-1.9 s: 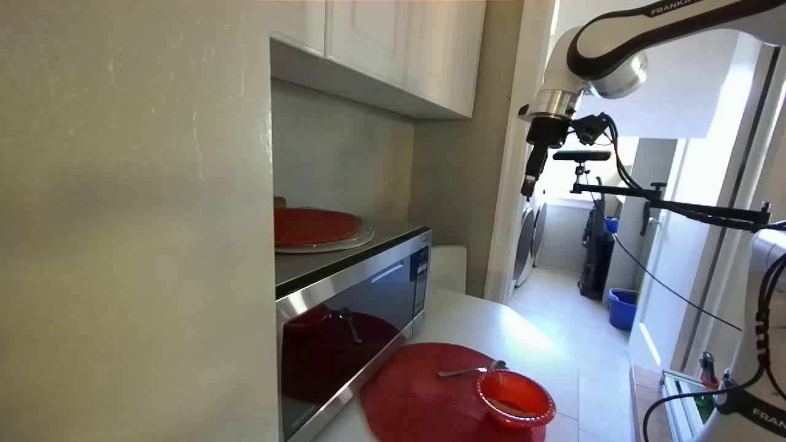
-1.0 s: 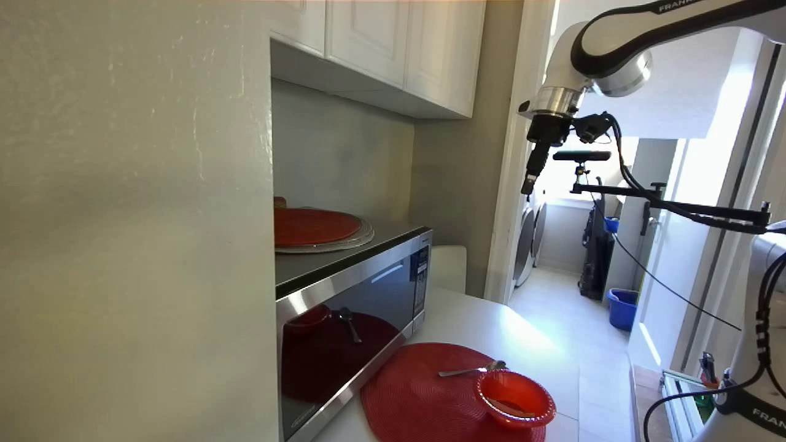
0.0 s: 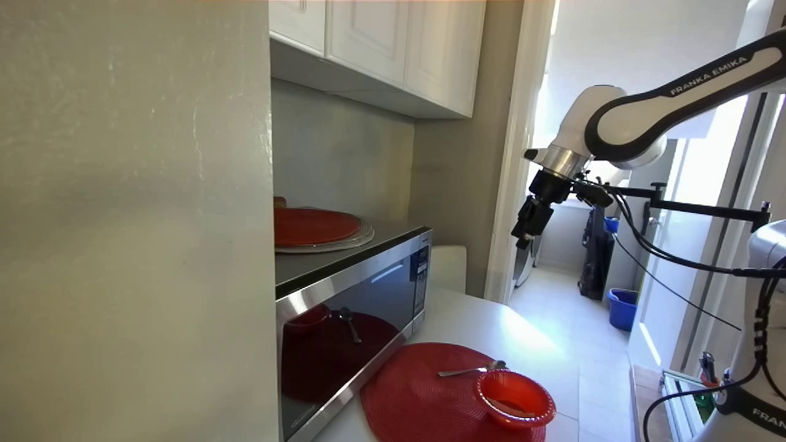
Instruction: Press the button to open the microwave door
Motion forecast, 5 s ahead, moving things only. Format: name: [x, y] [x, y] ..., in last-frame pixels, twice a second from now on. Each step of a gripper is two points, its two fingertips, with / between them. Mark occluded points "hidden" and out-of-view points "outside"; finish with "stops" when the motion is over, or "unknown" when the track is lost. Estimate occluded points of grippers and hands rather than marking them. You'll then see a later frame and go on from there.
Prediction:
gripper: [515, 236]/[519, 247] [508, 236]/[510, 248] [488, 266]/[482, 280] [471, 283]/[461, 299] [466, 285]/[455, 300] [468, 290]/[457, 306] [461, 313]/[453, 324] [444, 327]/[442, 328] [434, 328]/[434, 328] [424, 324]/[424, 324] [421, 326]/[421, 326]

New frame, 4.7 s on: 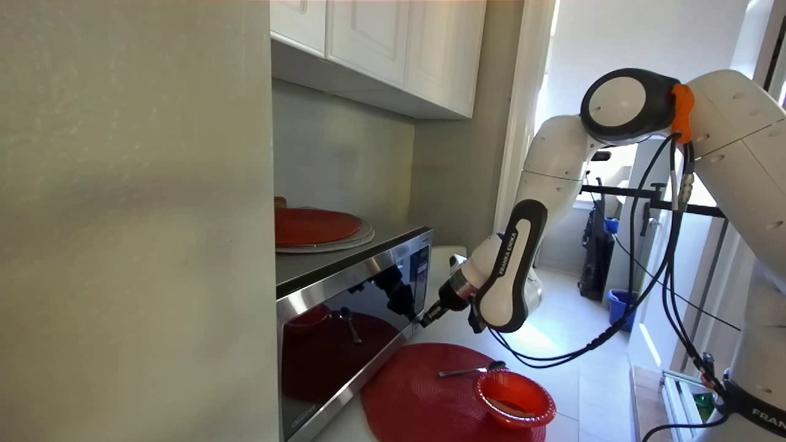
gripper: [422, 325]/[422, 325] [421, 326]/[421, 327] [421, 326]/[421, 326] [419, 326]/[418, 326] [418, 325]/[418, 326] [418, 325]/[418, 325] [418, 325]/[418, 325] [419, 324]/[419, 324] [424, 317]/[423, 317] [437, 305]/[437, 305] [446, 312]/[446, 312]

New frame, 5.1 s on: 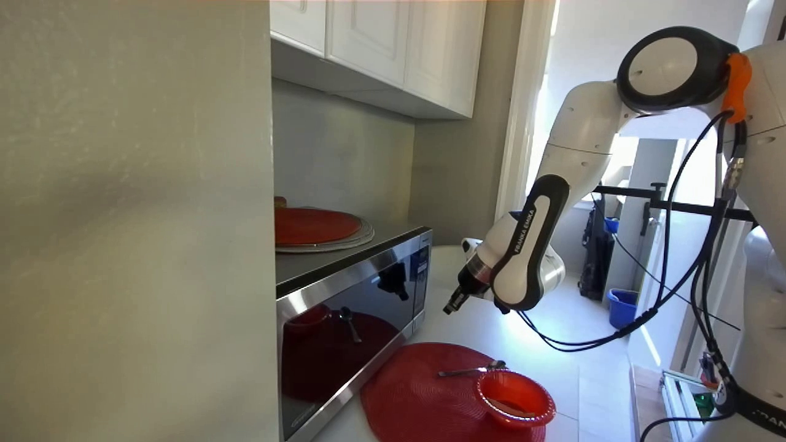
gripper: [445, 312]/[445, 312] [438, 314]/[438, 314] [431, 318]/[431, 318] [428, 323]/[428, 323] [421, 320]/[421, 321] [421, 322]/[421, 322] [419, 321]/[419, 321] [418, 323]/[418, 323] [424, 317]/[423, 317] [447, 308]/[447, 308] [474, 295]/[472, 300]

